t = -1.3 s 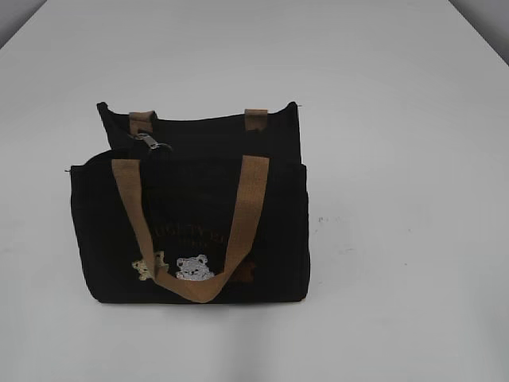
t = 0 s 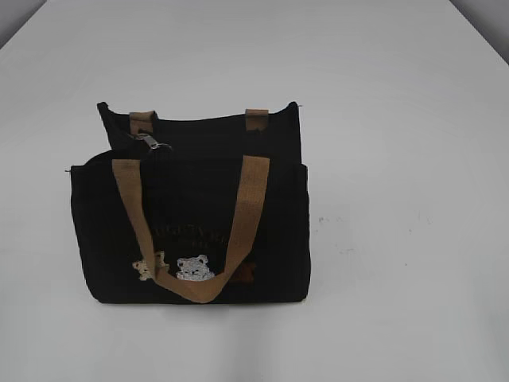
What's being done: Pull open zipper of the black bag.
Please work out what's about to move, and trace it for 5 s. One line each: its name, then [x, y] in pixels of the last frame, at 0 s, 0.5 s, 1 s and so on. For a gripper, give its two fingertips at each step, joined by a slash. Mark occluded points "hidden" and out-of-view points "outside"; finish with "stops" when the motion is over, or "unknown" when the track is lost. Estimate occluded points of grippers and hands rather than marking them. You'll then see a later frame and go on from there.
black tote bag with tan handles: [192, 210] [192, 210] [192, 210] [192, 210] [192, 211] [194, 212] [196, 213] [195, 214] [198, 213] [209, 211] [215, 207]
robot's left gripper: outside outside [82, 139]/[109, 116] [116, 141]/[139, 128] [132, 135]/[133, 135] [127, 128]/[127, 128] [127, 128]/[128, 128] [127, 128]/[128, 128] [127, 129]/[127, 128] [136, 126]/[136, 126] [134, 127]/[134, 127]
robot's right gripper: outside outside [453, 170]/[491, 148] [351, 164]/[382, 137] [220, 119]/[247, 91] [182, 121]/[197, 99] [165, 156]/[175, 133] [148, 170]/[158, 146] [160, 172]/[162, 166] [199, 146]/[200, 143] [230, 150]/[231, 149]

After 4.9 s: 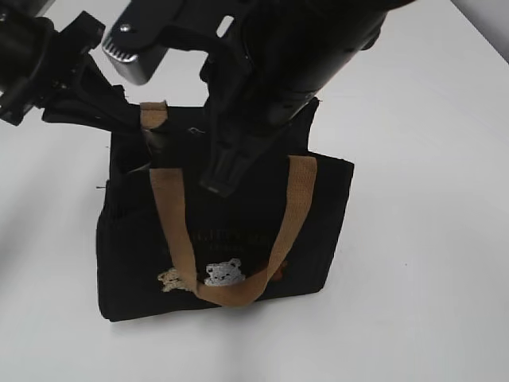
black tote bag with tan handles: [217, 208] [209, 203] [205, 201] [196, 203] stops
robot's left gripper: [136, 125]/[137, 125] [129, 119]/[129, 119] [125, 114]/[125, 114] [35, 85]/[69, 80] outside outside stops
robot's right gripper: [220, 148]/[220, 146] [326, 126]/[326, 125] [370, 125]/[371, 125] [374, 138]/[414, 117] [495, 157]/outside outside stops

